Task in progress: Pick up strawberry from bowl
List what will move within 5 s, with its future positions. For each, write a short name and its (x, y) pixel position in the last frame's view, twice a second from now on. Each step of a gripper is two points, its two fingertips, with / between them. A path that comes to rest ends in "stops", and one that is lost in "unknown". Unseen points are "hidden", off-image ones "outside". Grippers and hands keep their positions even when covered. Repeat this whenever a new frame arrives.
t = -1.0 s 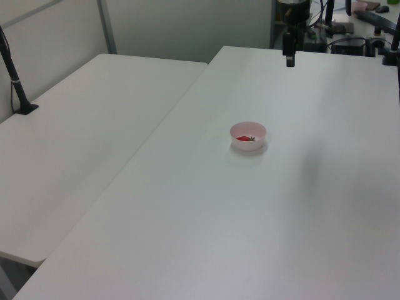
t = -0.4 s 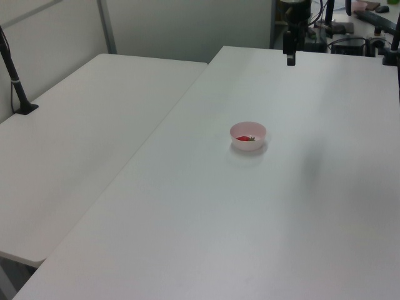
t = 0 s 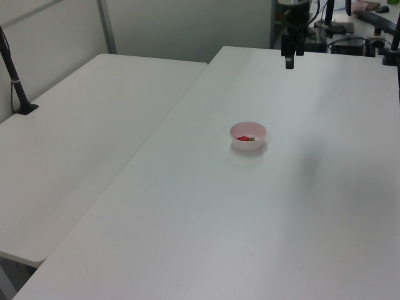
gripper: (299, 56)/(290, 68) (283, 86)/(266, 97) (264, 120)/(245, 127) (256, 133)/(237, 139) (256, 140)/(238, 145) (254, 136)/(241, 139) (257, 132)/(240, 137) (262, 137)/(239, 145) (257, 142)/(244, 147) (254, 139)/(242, 143) (257, 134)/(242, 139)

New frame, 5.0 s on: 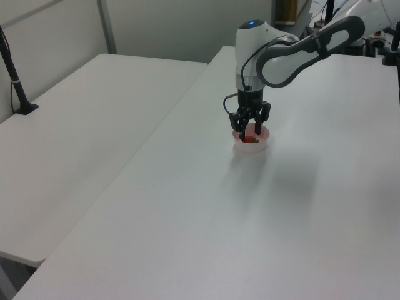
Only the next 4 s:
red strawberry: (249, 141) (251, 141) (250, 141) (250, 141) (250, 141) (250, 141) (250, 136) (257, 119) (277, 101)
gripper: (257, 134)/(242, 139) (260, 142)/(245, 148) (257, 141)/(246, 146) (257, 135)/(242, 141) (259, 139)/(242, 147) (255, 142)/(245, 147) (253, 137)/(243, 141) (260, 119)/(252, 125) (280, 96)/(274, 102)

